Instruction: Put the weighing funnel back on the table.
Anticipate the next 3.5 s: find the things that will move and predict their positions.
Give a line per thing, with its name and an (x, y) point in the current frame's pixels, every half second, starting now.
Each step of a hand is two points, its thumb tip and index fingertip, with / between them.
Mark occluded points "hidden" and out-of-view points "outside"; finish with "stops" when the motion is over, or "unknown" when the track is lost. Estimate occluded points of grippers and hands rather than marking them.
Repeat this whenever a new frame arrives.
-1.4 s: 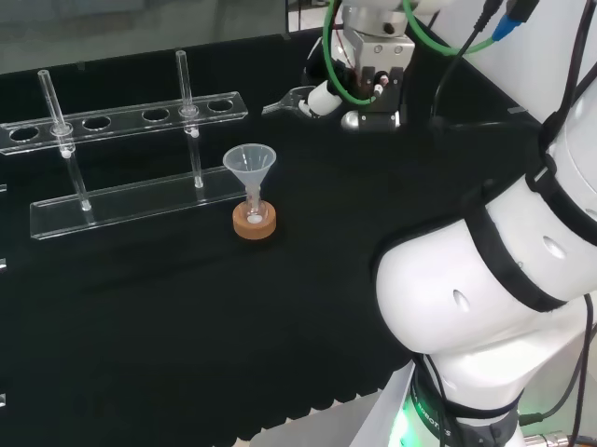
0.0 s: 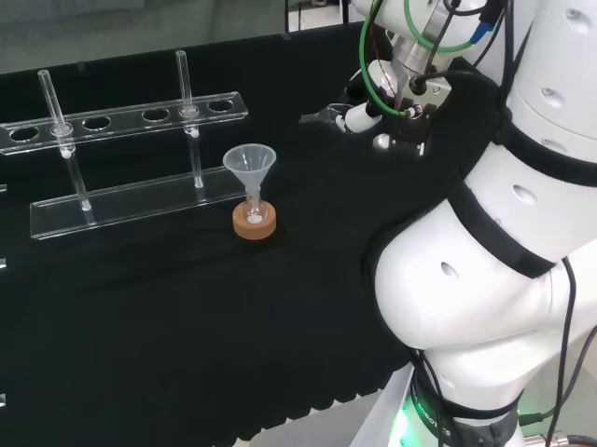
clear glass weighing funnel: (329, 115) (334, 118) (331, 144) (329, 164) (326, 170) (323, 172) (320, 175) (318, 177)
five-fingered robot hand: (340, 122)/(348, 98) (343, 125)/(352, 102) (339, 148)/(349, 127) (338, 166)/(346, 147) (336, 172)/(344, 153) (334, 173)/(341, 154) (332, 174)/(337, 154) (330, 175)/(335, 155)

